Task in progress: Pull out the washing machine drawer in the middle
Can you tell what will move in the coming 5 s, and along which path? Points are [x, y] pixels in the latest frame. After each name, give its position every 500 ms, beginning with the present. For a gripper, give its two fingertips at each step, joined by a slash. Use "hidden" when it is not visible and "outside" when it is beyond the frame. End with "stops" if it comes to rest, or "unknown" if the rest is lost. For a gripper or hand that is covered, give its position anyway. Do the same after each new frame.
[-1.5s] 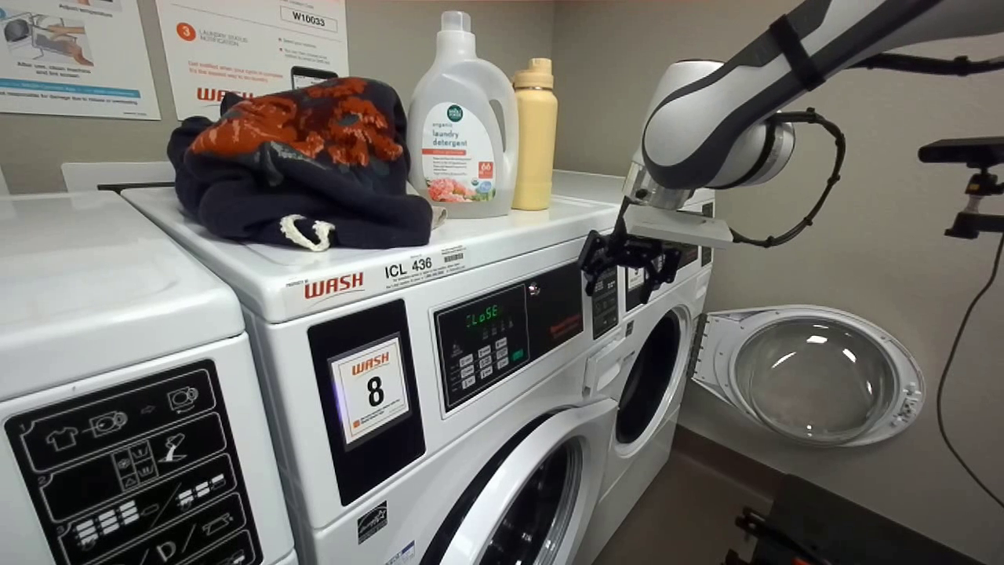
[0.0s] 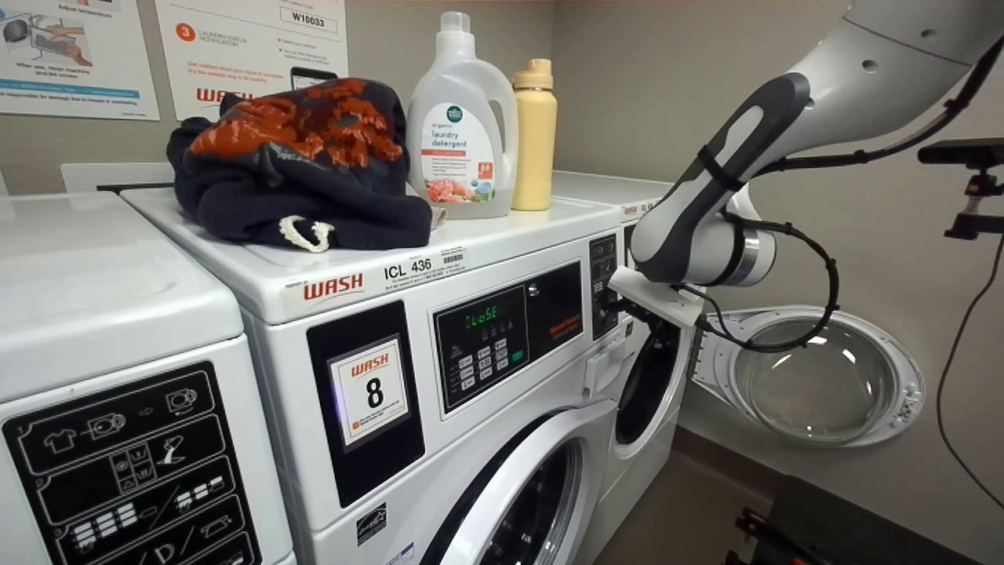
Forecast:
gripper: [647, 351]/[606, 327] [641, 363]/[602, 336] [649, 366]/[611, 339] [650, 370]/[612, 342] [645, 364]/[609, 335] [647, 371]/[613, 342] [648, 374]/[615, 345] [649, 377]/[616, 348] [650, 379]/[617, 350] [653, 379]/[620, 351] [660, 382]/[625, 356]

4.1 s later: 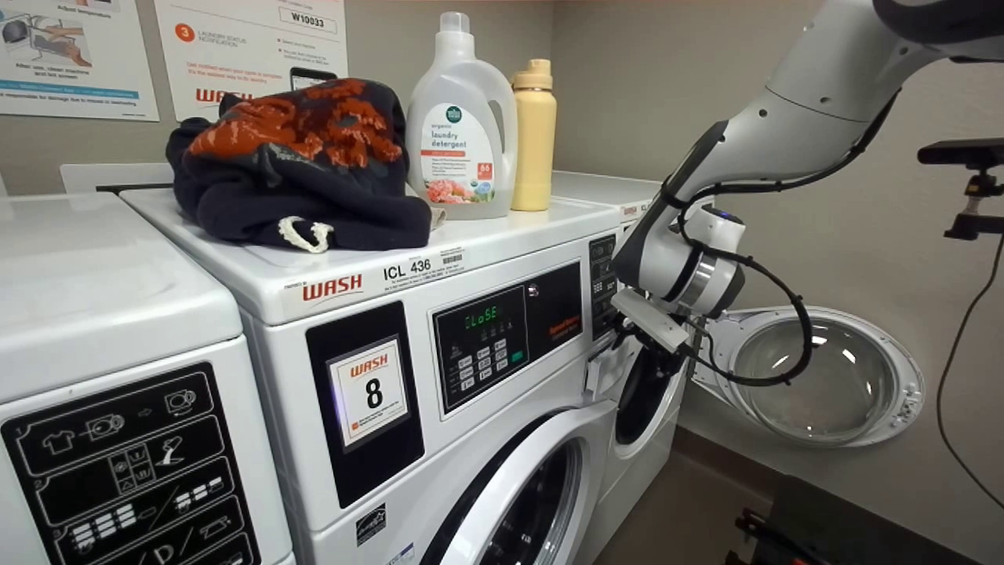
white detergent drawer: [606, 367] [609, 368] [613, 370] [617, 371] [621, 372] stops
gripper: [652, 380]/[619, 351] [653, 379]/[620, 351] [668, 388]/[632, 363] [674, 390]/[638, 367] [682, 392]/[644, 371] [689, 395]/[650, 376] [694, 397]/[655, 379] [695, 397]/[656, 378] [694, 397]/[655, 378] [692, 397]/[656, 375] [694, 394]/[658, 370]

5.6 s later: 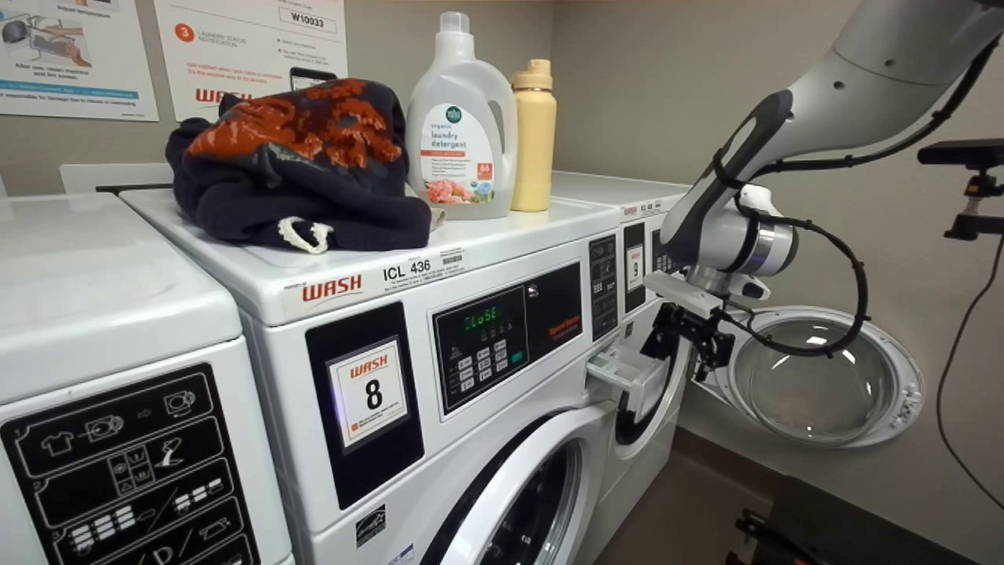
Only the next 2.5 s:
gripper: [699, 379]/[663, 355] [689, 354]/[650, 332] [653, 332]/[609, 314] [645, 314]/[595, 304] [653, 293]/[597, 292] [657, 269]/[599, 270]

